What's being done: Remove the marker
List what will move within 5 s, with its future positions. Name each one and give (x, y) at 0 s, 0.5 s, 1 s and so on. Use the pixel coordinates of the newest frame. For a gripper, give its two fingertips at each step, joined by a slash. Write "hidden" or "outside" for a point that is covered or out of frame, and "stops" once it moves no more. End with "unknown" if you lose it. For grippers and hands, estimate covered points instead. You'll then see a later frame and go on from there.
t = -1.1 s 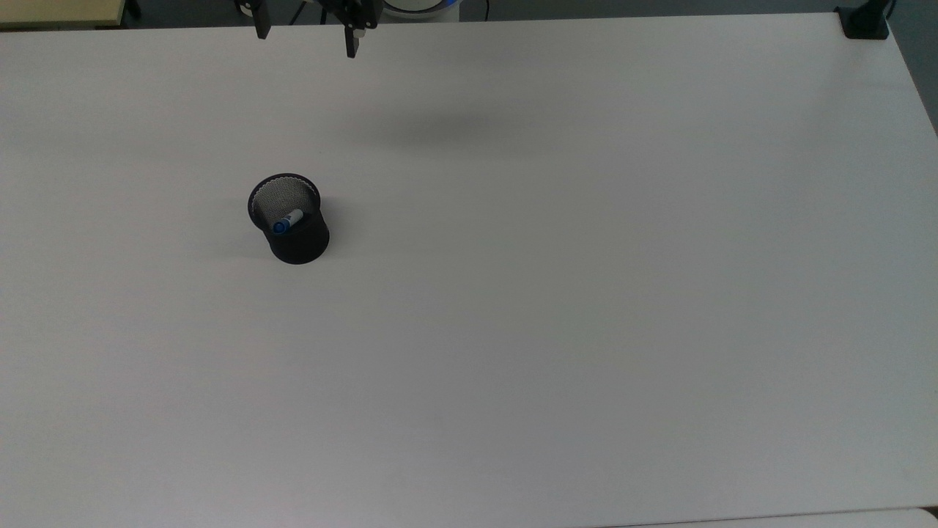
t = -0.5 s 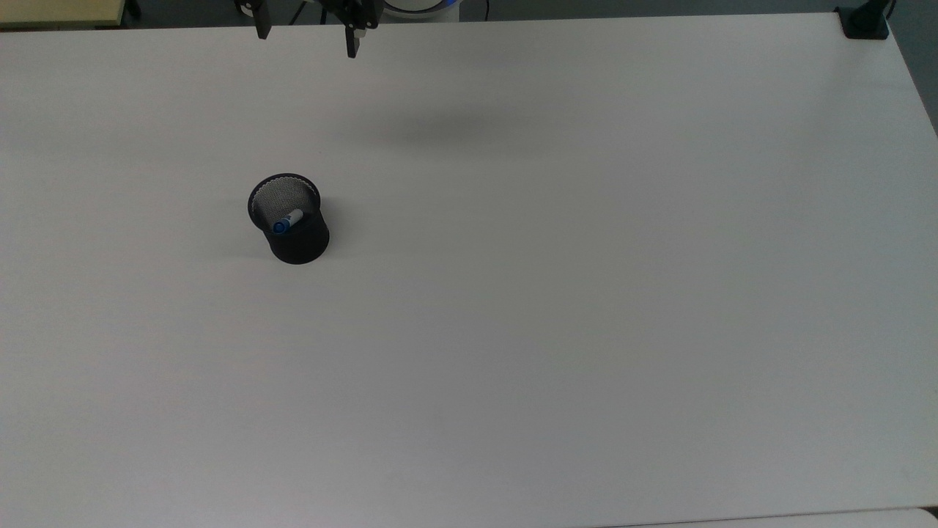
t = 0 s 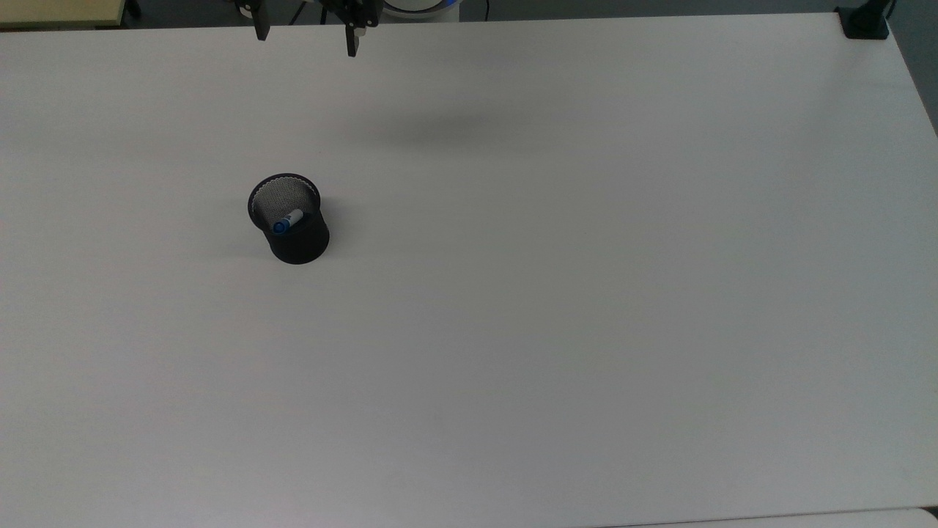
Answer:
white marker with blue cap: (295, 219) (295, 219) (295, 219) (295, 219) (292, 218) (283, 213) (258, 177) (274, 125) (350, 131) (403, 161) (422, 182)
gripper: (269, 37)/(350, 51) (223, 86)/(306, 90) (223, 189)/(301, 191) (242, 232)/(308, 231) (268, 241)/(295, 240) (270, 238)/(284, 238) (226, 189)/(242, 190) (252, 126)/(269, 127) (339, 152)/(353, 152) (395, 194)/(408, 195) (418, 226)/(430, 227)

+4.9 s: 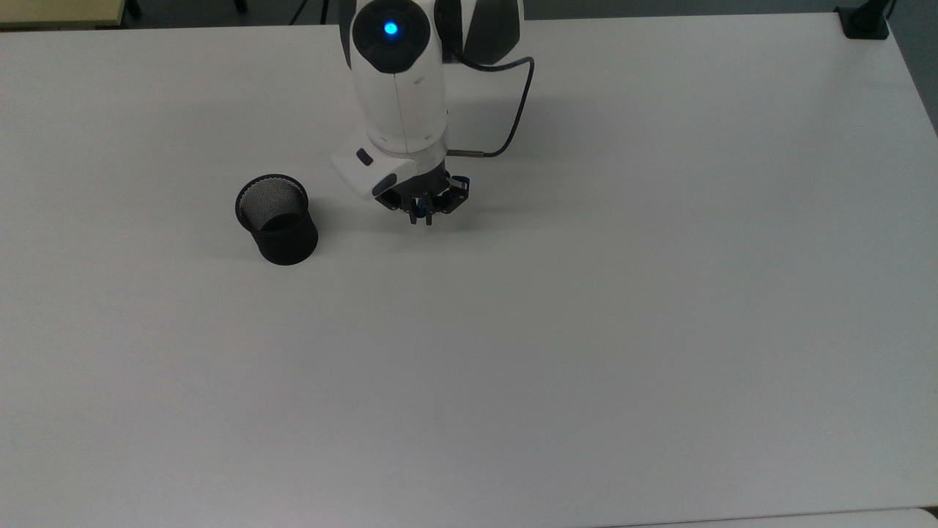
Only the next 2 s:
white marker with blue cap: (422, 180) (423, 194) (434, 195) stops
gripper: (417, 223)/(429, 224) (415, 240)/(427, 240) (393, 239)/(440, 242) (359, 163)/(430, 173) (310, 37)/(386, 52)

